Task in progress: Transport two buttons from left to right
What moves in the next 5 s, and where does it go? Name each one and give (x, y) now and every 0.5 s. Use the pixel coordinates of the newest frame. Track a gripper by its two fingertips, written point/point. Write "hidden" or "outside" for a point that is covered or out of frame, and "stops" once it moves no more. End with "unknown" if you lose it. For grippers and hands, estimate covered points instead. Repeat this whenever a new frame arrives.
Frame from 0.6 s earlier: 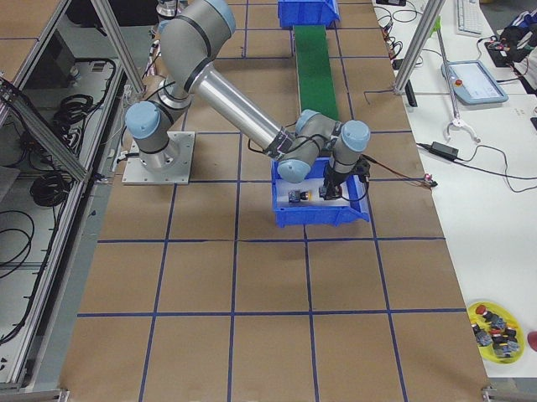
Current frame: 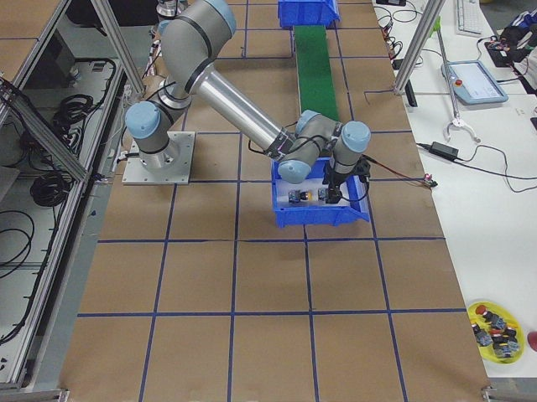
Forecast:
robot's right gripper: (327, 183)/(331, 202) (336, 156)/(341, 177) (328, 92)/(335, 113) (297, 50)/(297, 68) (283, 48)/(282, 66) (281, 48)/(280, 65) (286, 48)/(285, 65) stops

